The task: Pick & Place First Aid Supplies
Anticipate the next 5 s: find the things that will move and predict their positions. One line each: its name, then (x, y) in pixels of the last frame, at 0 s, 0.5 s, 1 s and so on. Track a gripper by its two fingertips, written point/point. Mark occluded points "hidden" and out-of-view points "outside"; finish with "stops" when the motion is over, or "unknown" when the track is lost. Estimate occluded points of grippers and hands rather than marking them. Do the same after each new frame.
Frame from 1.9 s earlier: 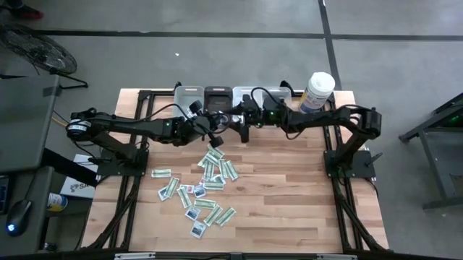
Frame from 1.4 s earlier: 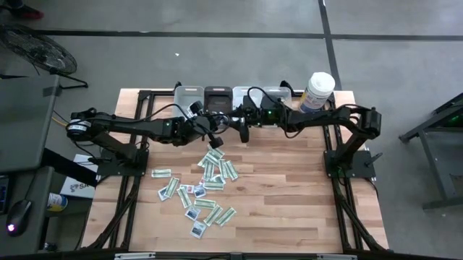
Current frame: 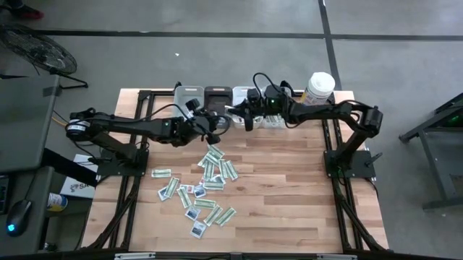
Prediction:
small wrapped bandage: (229, 108) (242, 100) (249, 104) (249, 109) stops
robot's left gripper: (215, 109)/(218, 114) (206, 102)/(210, 109) (205, 98)/(209, 105) (203, 112)/(206, 119) (198, 130)/(201, 138) (177, 150)/(181, 157) (158, 171)/(165, 174) (153, 172)/(160, 175) (152, 174)/(159, 176) (157, 176)/(160, 177) (174, 161)/(174, 161)
robot's right gripper: (228, 110)/(228, 110) (244, 100)/(244, 99) (247, 106)/(247, 106) (245, 111)/(248, 108) (247, 103)/(251, 98) (248, 108)/(251, 103) (248, 109)/(251, 103) (248, 108)/(251, 103) (248, 109)/(251, 103) (248, 109)/(251, 104) (248, 121)/(249, 115)

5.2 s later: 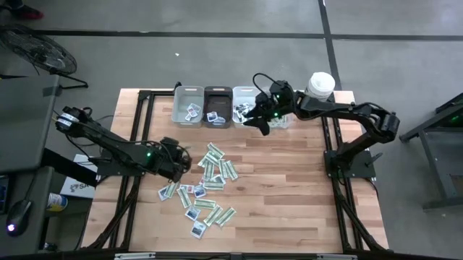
long green-and-white wrapped bandage: hidden (199, 134) (213, 127) (214, 126) (214, 126) (215, 127) (215, 128) (216, 129) (226, 126) (245, 115) (265, 104)
robot's left gripper: (184, 150)/(184, 150) (198, 135)/(198, 135) (211, 128)/(211, 128) (212, 127)/(212, 127) (212, 128)/(212, 128) (212, 128)/(212, 128) (212, 128)/(212, 128) (209, 126)/(212, 130) (204, 125)/(210, 133) (202, 125)/(208, 132) (184, 119)/(190, 127)
robot's right gripper: (244, 124)/(244, 118) (231, 128)/(231, 119) (227, 130)/(227, 122) (223, 131)/(223, 123) (219, 132)/(219, 125) (219, 128)/(219, 128) (219, 129)/(219, 129) (220, 131)/(220, 131) (232, 123)/(232, 123) (266, 100)/(266, 100) (274, 100)/(274, 100)

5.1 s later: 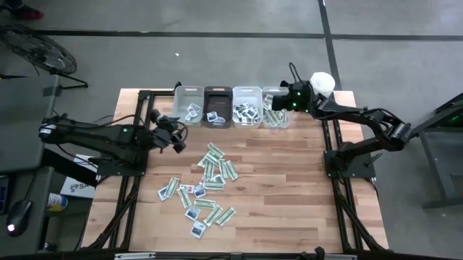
robot's left gripper: (180, 118)/(186, 126) (167, 114)/(173, 122) (171, 121)/(176, 130) (183, 137)/(186, 144) (191, 151)/(196, 155) (199, 154)/(204, 154) (203, 156)/(208, 155) (202, 157)/(208, 156) (205, 157)/(210, 156) stops
robot's right gripper: (274, 100)/(274, 100) (275, 101)/(276, 102) (271, 100)/(275, 100) (275, 92)/(279, 92) (275, 94)/(278, 92) (273, 97)/(277, 94) stops

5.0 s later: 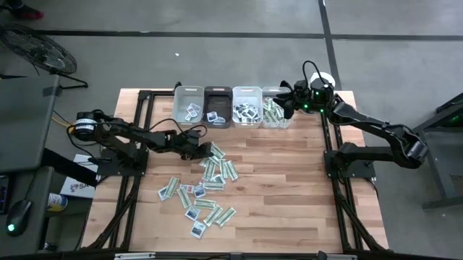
long green-and-white wrapped bandage: (215, 160) (216, 160) (216, 160) (217, 159) (217, 159) (218, 157) (222, 152) (230, 138) (234, 126) (241, 129) (241, 129)
robot's left gripper: (208, 156)/(214, 155) (209, 156)/(214, 155) (209, 157)/(214, 156) (211, 155)/(212, 155) (211, 155)/(211, 155) (214, 154)/(214, 154) (217, 149)/(217, 149) (223, 136)/(223, 136) (224, 124)/(224, 124) (231, 125)/(231, 125) (231, 126)/(231, 126)
robot's right gripper: (273, 99)/(276, 96) (273, 99)/(276, 96) (273, 99)/(276, 96) (273, 100)/(276, 96) (273, 100)/(276, 97) (272, 103)/(274, 99) (270, 110)/(271, 105) (261, 123)/(260, 117) (253, 126)/(251, 119) (249, 132)/(247, 125) (252, 140)/(248, 133)

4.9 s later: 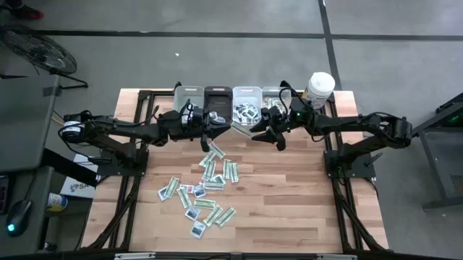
long green-and-white wrapped bandage: (241, 129) (241, 126) (241, 126) (240, 126) (240, 126) (257, 109) (274, 98) (279, 102) stops
robot's left gripper: (231, 126)/(231, 126) (231, 126)/(231, 126) (231, 126)/(231, 126) (230, 126)/(230, 126) (230, 123)/(231, 126) (222, 116)/(224, 123) (214, 115)/(217, 121) (207, 115)/(212, 120) (207, 117)/(211, 122) (210, 132)/(214, 137) (209, 140)/(213, 145)
robot's right gripper: (251, 139)/(249, 132) (250, 138)/(247, 130) (248, 132)/(247, 127) (247, 128)/(247, 128) (247, 128)/(247, 128) (258, 111)/(258, 111) (278, 104)/(278, 104) (282, 108)/(282, 108) (280, 109)/(284, 109) (269, 112)/(273, 109) (269, 105)/(273, 101)

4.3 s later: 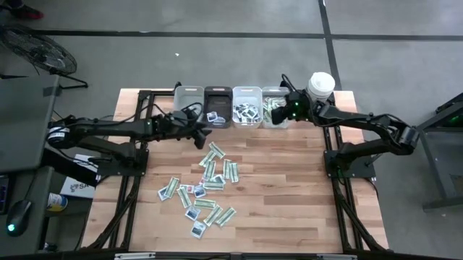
long green-and-white wrapped bandage: (217, 150) (217, 150) (217, 150) (217, 150) (216, 150) (216, 151) (227, 143) (242, 124) (246, 114) (249, 104) (249, 102)
robot's left gripper: (208, 125)/(212, 130) (210, 137)/(214, 142) (211, 138)/(214, 145) (211, 142)/(214, 148) (208, 146)/(210, 150) (209, 149)/(209, 149) (222, 141)/(222, 141) (240, 106)/(240, 106) (244, 95)/(244, 95) stops
robot's right gripper: (273, 111)/(277, 109) (268, 110)/(272, 106) (273, 99)/(276, 95) (274, 99)/(277, 94) (274, 99)/(277, 94) (274, 100)/(277, 96) (273, 101)/(276, 97) (272, 106)/(273, 102) (261, 109)/(261, 104) (253, 108)/(253, 104) (251, 104)/(251, 103)

